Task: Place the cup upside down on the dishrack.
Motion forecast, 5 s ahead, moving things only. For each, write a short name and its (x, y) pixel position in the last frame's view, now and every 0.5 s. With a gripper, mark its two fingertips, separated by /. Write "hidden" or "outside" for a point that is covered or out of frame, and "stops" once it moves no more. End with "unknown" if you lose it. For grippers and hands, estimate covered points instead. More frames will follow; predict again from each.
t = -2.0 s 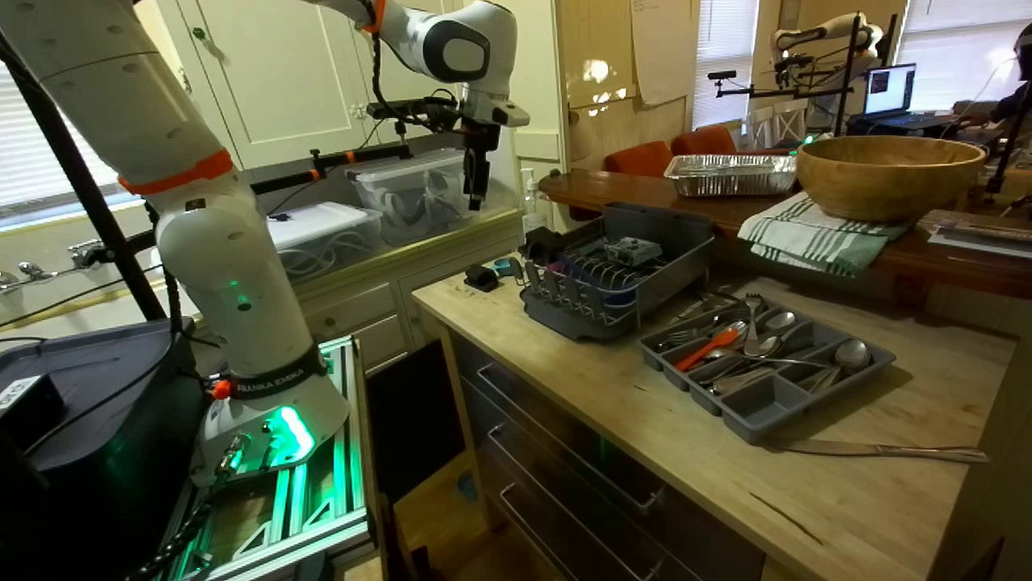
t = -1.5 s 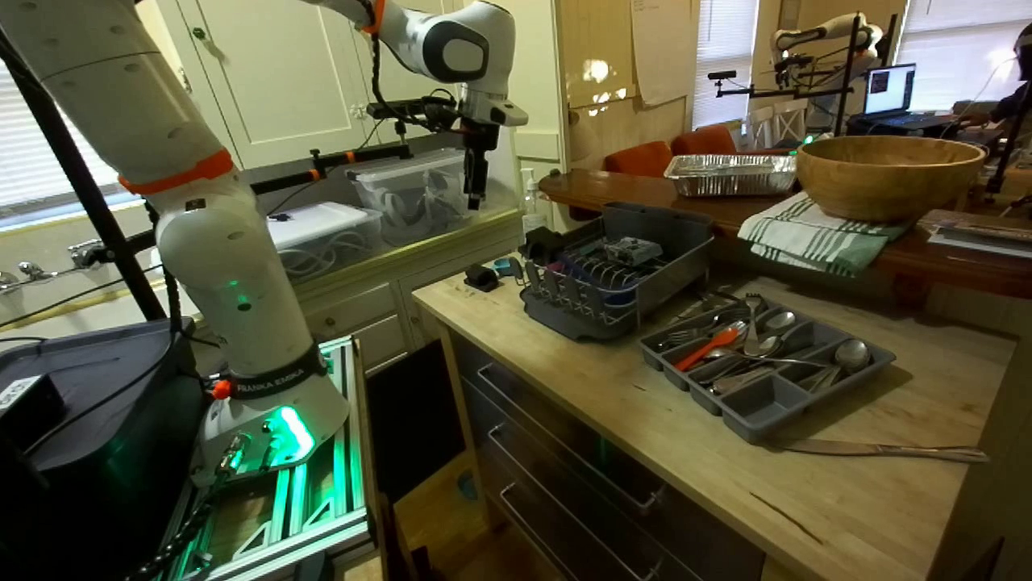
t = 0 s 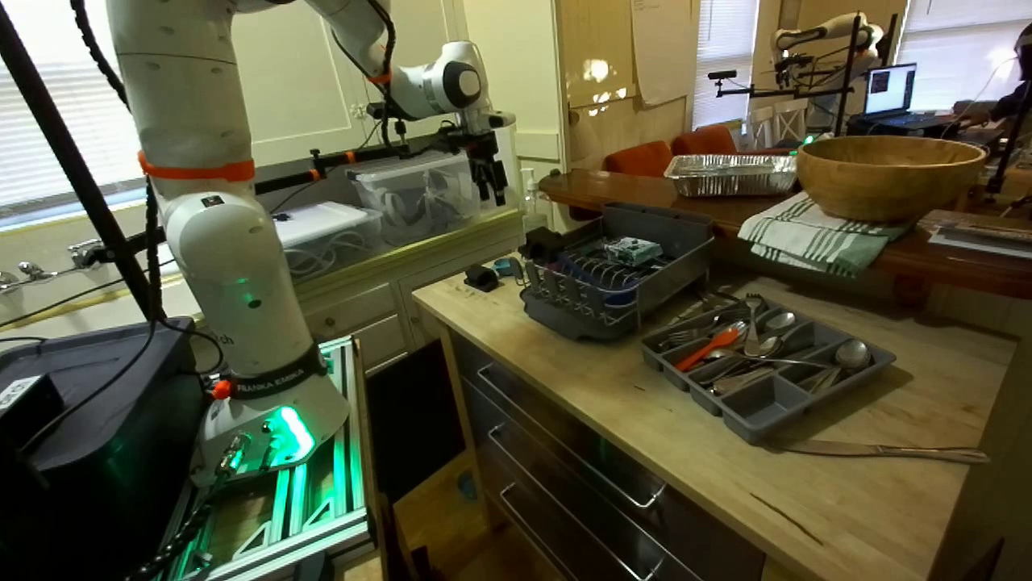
gripper: (502, 205)/(487, 200) (525, 216)/(508, 214) (525, 225)/(510, 223) (534, 232)/(518, 232) (540, 244)/(525, 244) (542, 247)/(528, 247) (553, 248)/(539, 247) (558, 253)/(544, 252) (562, 257)/(548, 256) (563, 262)/(553, 262) (553, 249)/(543, 249)

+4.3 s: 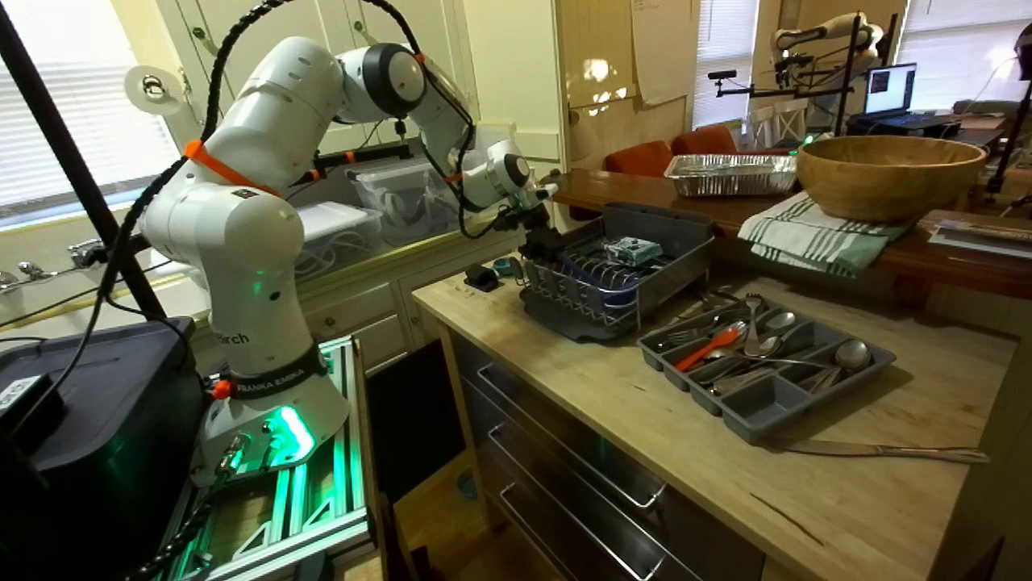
pink plastic cup: hidden hidden hidden hidden (539, 195) (543, 201) (547, 213) (550, 223) (555, 224) (560, 224) (584, 223)
gripper: (563, 262)/(552, 262) (558, 256)/(548, 256) (547, 236)/(539, 239) (540, 223)/(529, 225) (541, 205)/(529, 205) (542, 205)/(531, 205) (540, 222)/(533, 221) (545, 233)/(538, 230) (544, 232)/(536, 229) (547, 231)/(540, 228) (582, 227)/(571, 224)

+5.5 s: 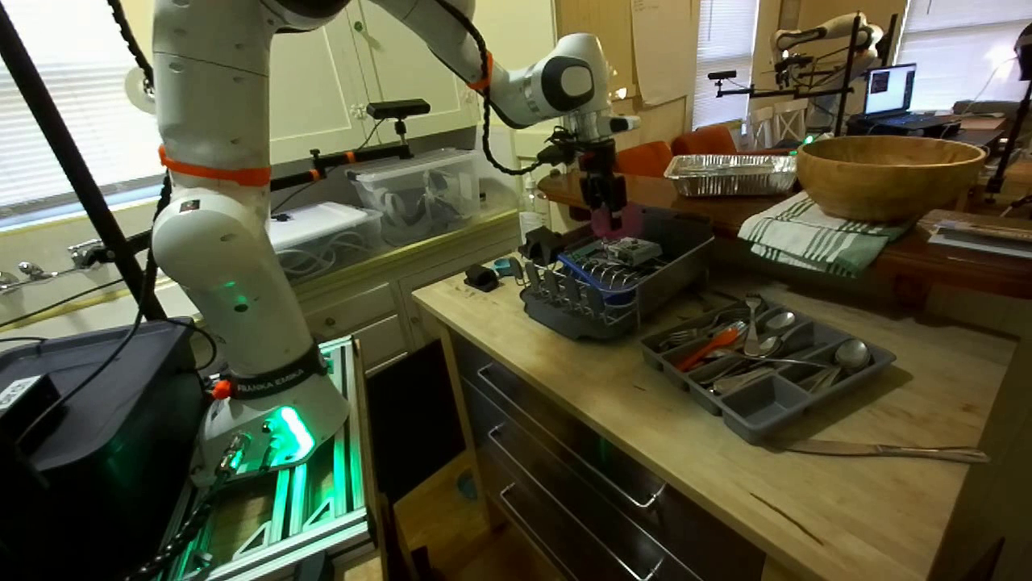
pink plastic cup: (616, 221) (628, 233) (640, 244) (652, 255) stops
gripper: (617, 229)/(602, 226) (646, 245)/(627, 243) (657, 251)/(634, 246) (660, 264)/(634, 257) (671, 234)/(639, 230) (681, 199)/(647, 200) (671, 200)/(637, 199) (676, 226)/(645, 221) (648, 255)/(617, 247) (646, 252)/(615, 247) (640, 247)/(610, 242)

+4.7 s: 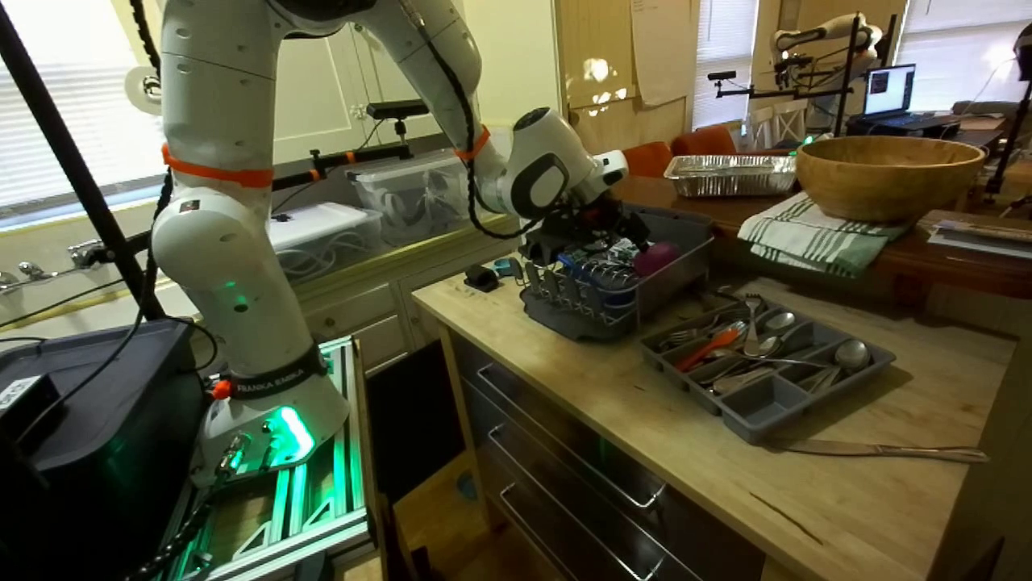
pink plastic cup: (656, 258) (656, 258) (656, 258) (656, 258) (656, 258) (656, 258) (656, 258) (656, 258) (656, 235) (658, 214) (668, 222)
gripper: (644, 249)/(613, 244) (651, 248)/(620, 243) (660, 250)/(628, 246) (660, 252)/(628, 248) (656, 252)/(625, 247) (666, 258)/(634, 253) (664, 264)/(632, 259) (662, 267)/(639, 264) (668, 229)/(643, 231) (662, 207)/(633, 211) (683, 214)/(651, 222)

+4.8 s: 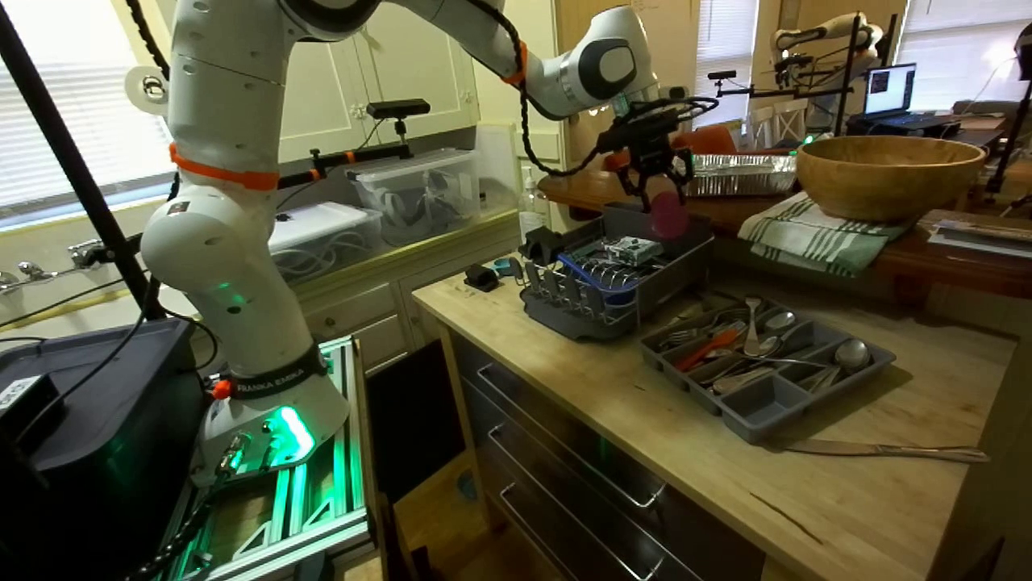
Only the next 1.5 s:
pink plastic cup: (668, 213) (668, 235) (669, 253) (679, 250)
gripper: (683, 204)/(651, 212) (675, 234)/(644, 242) (679, 235)/(642, 249) (687, 212)/(647, 228)

